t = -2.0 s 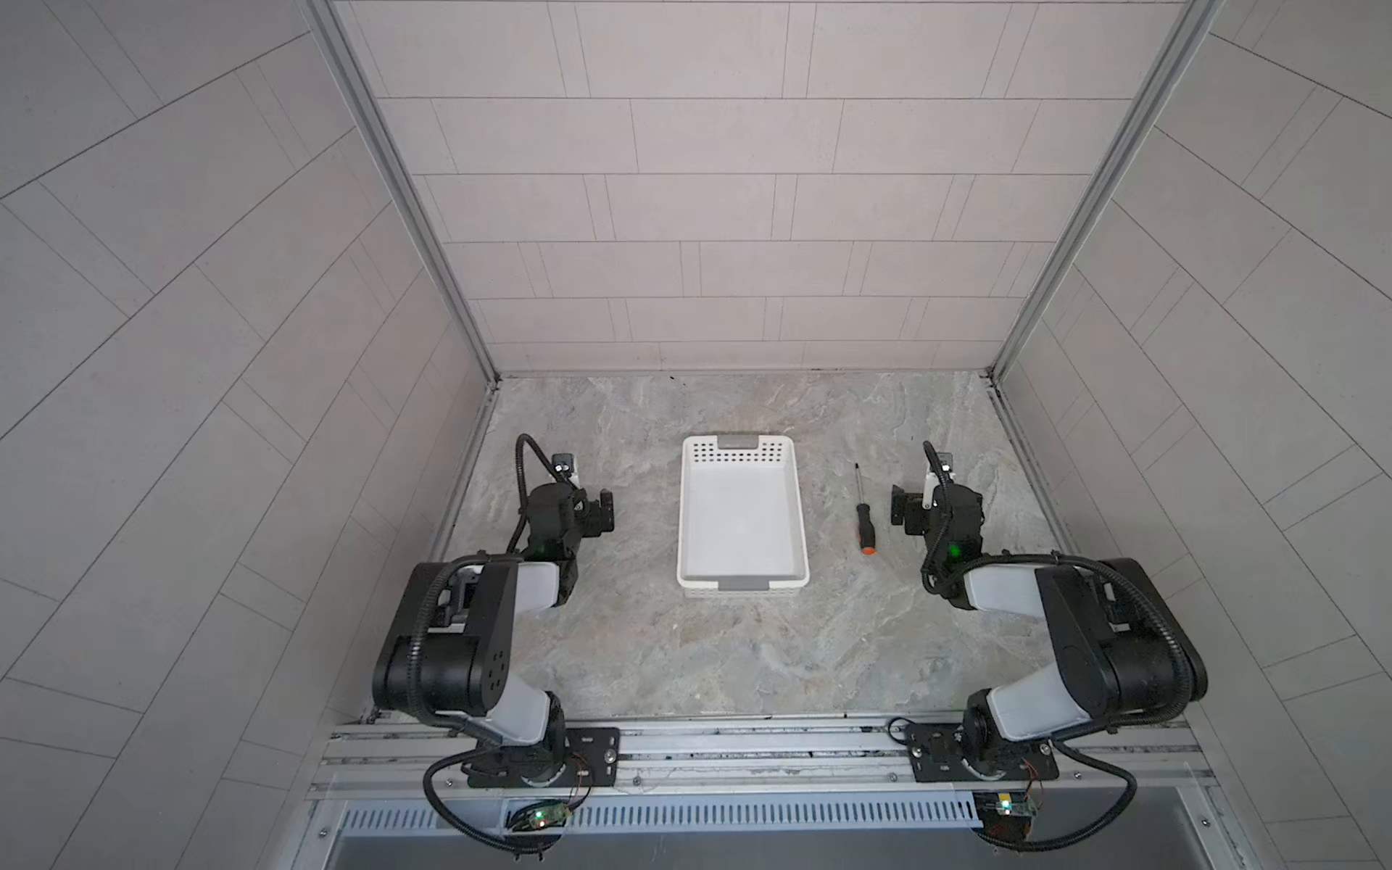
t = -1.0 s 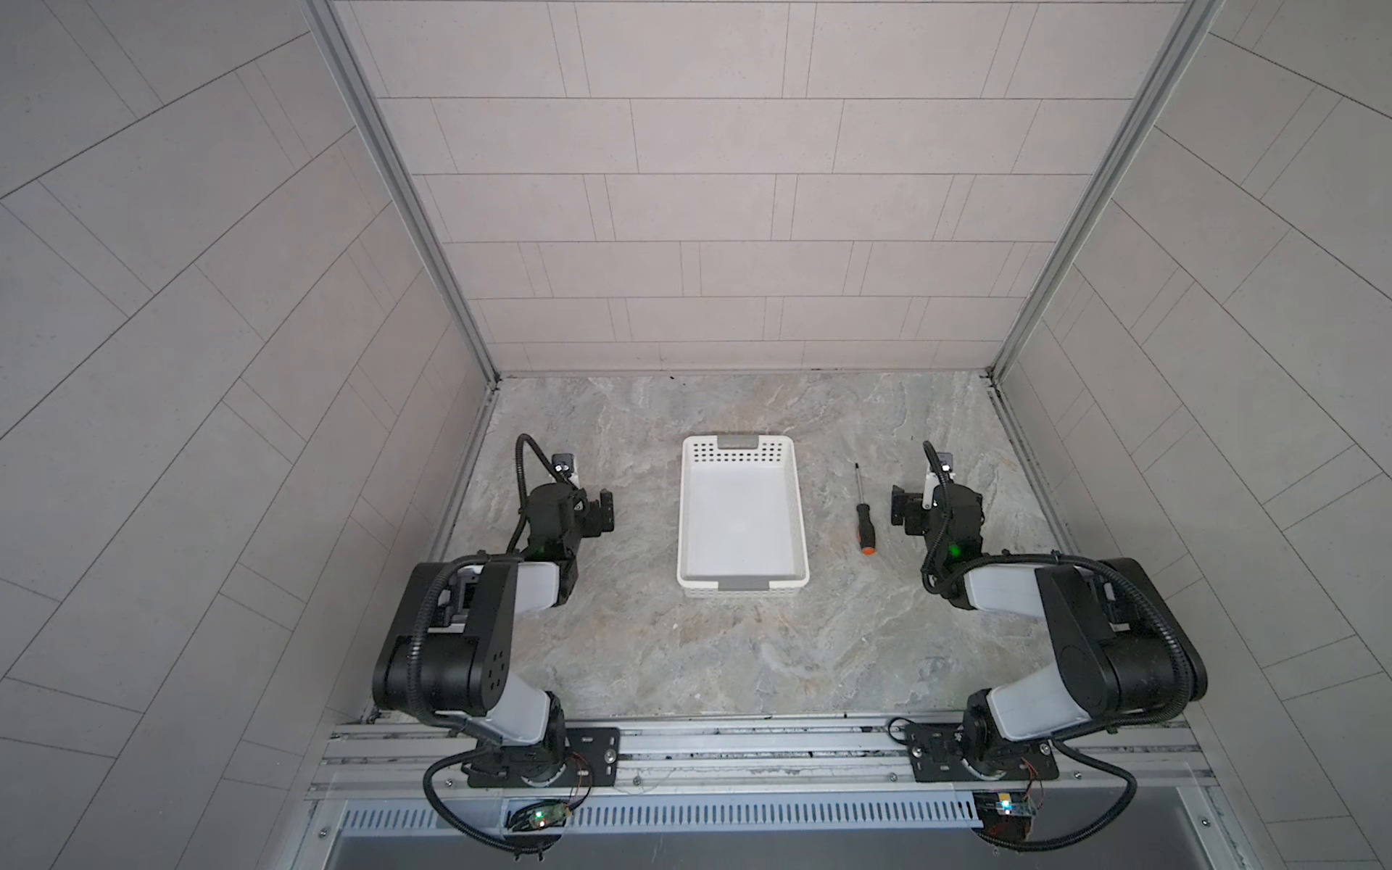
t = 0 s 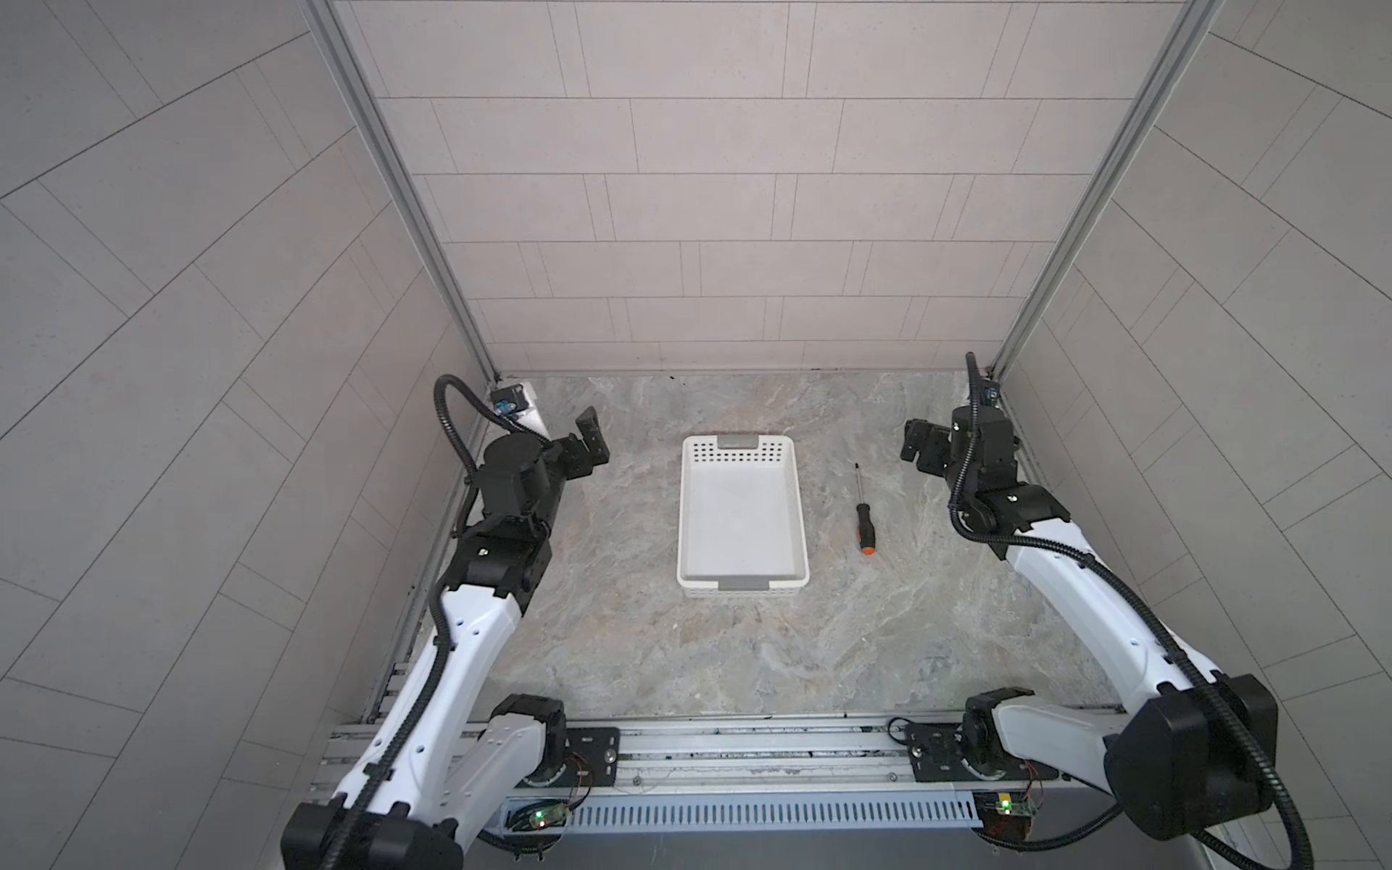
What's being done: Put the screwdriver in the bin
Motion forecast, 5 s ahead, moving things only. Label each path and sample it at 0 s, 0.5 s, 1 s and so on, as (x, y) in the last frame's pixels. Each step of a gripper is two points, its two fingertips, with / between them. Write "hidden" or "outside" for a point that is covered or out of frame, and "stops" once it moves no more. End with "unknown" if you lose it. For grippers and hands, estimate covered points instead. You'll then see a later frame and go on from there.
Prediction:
black and orange screwdriver: (863, 513) (863, 513) (863, 513) (863, 513) (863, 513) (863, 513) (861, 513) (867, 503) (845, 490) (774, 493) (731, 510)
left gripper: (518, 431)/(589, 411) (605, 457)/(679, 452) (605, 487)/(674, 485) (605, 487)/(674, 485) (605, 487)/(674, 485) (605, 487)/(674, 485) (605, 487)/(674, 485) (599, 487)/(673, 484) (585, 489)/(671, 483) (568, 495)/(662, 485) (547, 504)/(643, 481)
right gripper: (909, 426)/(981, 433) (857, 481)/(924, 474) (850, 509)/(909, 500) (848, 519)/(895, 512) (852, 525)/(883, 522) (855, 526)/(876, 524) (855, 526)/(874, 524) (859, 516)/(880, 514) (840, 506)/(861, 501) (773, 509)/(793, 500) (728, 525)/(747, 514)

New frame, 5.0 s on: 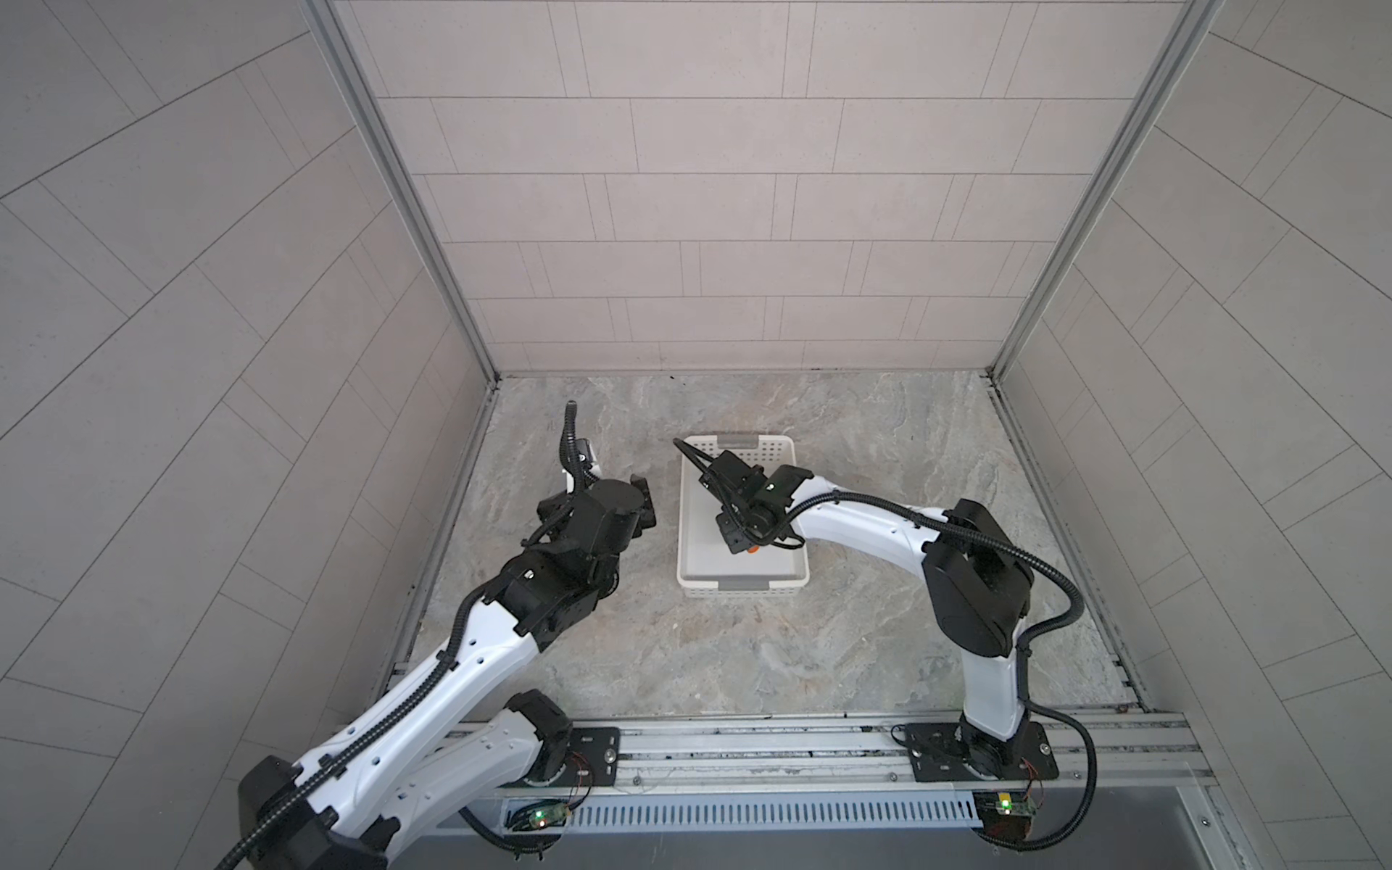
left gripper: (546, 505)/(642, 481) (549, 505)/(645, 484) (550, 504)/(646, 485) (548, 502)/(645, 486) (543, 502)/(636, 493) (532, 499)/(618, 482) (541, 494)/(623, 487) (549, 493)/(624, 493) (540, 498)/(611, 496) stops
right gripper: (726, 526)/(746, 515) (731, 526)/(751, 515) (729, 526)/(760, 510) (732, 514)/(777, 490) (777, 459)/(845, 445) (855, 461)/(927, 459) (880, 463)/(952, 464) (883, 475)/(953, 475) (887, 492)/(953, 492) (890, 496)/(955, 498) (897, 494)/(963, 498)

